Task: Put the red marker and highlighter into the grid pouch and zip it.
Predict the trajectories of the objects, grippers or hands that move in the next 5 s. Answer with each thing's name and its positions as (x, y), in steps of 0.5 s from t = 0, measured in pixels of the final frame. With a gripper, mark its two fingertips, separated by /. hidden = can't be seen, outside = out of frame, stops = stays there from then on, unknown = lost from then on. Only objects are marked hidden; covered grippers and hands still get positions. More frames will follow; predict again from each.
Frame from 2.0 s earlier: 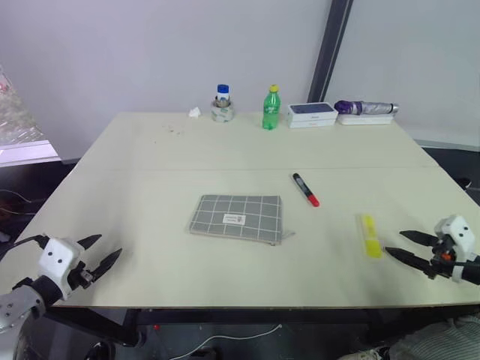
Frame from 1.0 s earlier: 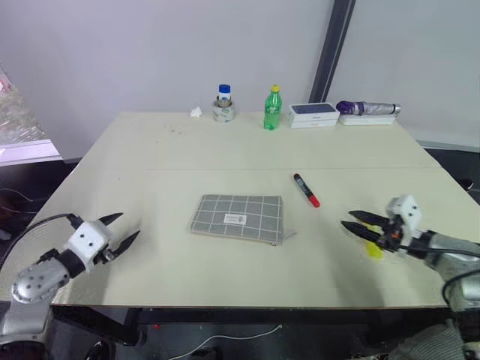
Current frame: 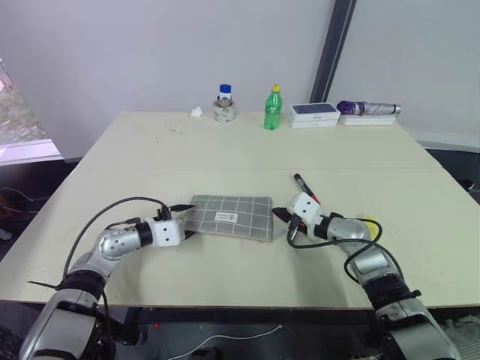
gray grid pouch: (229, 217) (227, 214) (211, 209) (212, 194) (213, 192) (217, 193) (222, 194) (224, 193) (222, 187) (221, 189) (220, 192)
left gripper: (196, 205)/(197, 229) (201, 214)/(199, 220) (185, 217)/(185, 221) (186, 206)/(187, 211) (188, 205)/(190, 210) (192, 206)/(194, 210) (197, 204)/(198, 208) (199, 201)/(200, 205) (195, 197)/(197, 202) (195, 198)/(196, 203) (193, 201)/(195, 206)
right gripper: (273, 209)/(271, 211) (272, 210)/(271, 212) (293, 184)/(277, 207) (261, 206)/(248, 225) (244, 204)/(236, 212) (226, 206)/(221, 213) (211, 208)/(203, 224) (205, 205)/(197, 239) (275, 208)/(262, 228) (327, 194)/(310, 196) (373, 228)/(357, 236)

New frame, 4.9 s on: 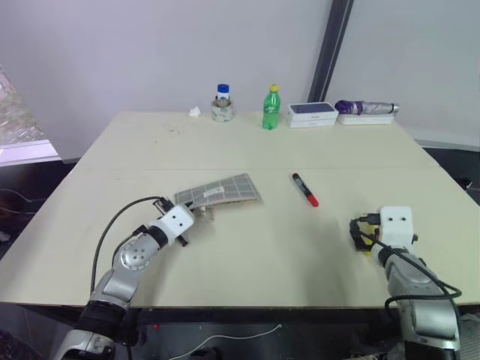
gray grid pouch: (219, 193) (222, 190) (227, 189) (232, 188) (236, 192) (236, 203) (242, 205) (242, 205) (232, 213) stops
yellow highlighter: (371, 236) (371, 236) (295, 221) (262, 213) (260, 211) (245, 215) hidden (246, 212) hidden hidden hidden
left gripper: (193, 202)/(195, 207) (195, 199)/(197, 204) (200, 197)/(201, 201) (205, 196)/(206, 201) (210, 202)/(211, 206) (215, 211)/(215, 215) (217, 208)/(217, 214) (217, 210)/(217, 215) (205, 212)/(205, 217) stops
right gripper: (373, 225)/(355, 235) (372, 239)/(363, 241) (298, 218)/(291, 227) (264, 208)/(258, 220) (261, 205)/(255, 216) (239, 212)/(238, 220) (240, 205)/(230, 236) (252, 207)/(246, 243) (296, 194)/(278, 214) (310, 194)/(295, 198) (306, 194)/(299, 200)

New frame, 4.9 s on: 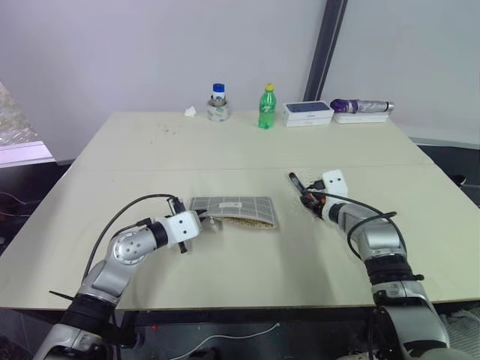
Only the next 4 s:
gray grid pouch: (234, 211) (236, 211) (239, 210) (239, 209) (240, 209) (243, 210) (250, 213) (255, 211) (250, 213)
black marker with red cap: (301, 189) (291, 203) (280, 216) (266, 223) (248, 218) (239, 210) hidden hidden hidden
left gripper: (207, 210)/(207, 215) (209, 210)/(209, 215) (212, 209)/(212, 215) (214, 210)/(214, 215) (217, 211)/(216, 216) (221, 211)/(221, 216) (228, 210)/(227, 215) (232, 208)/(232, 213) (227, 209)/(226, 214)
right gripper: (307, 191)/(300, 197) (299, 204)/(294, 211) (291, 217)/(288, 226) (278, 222)/(275, 232) (253, 216)/(251, 226) (245, 210)/(240, 231) (238, 214)/(228, 235) (233, 217)/(219, 236) (242, 228)/(240, 232)

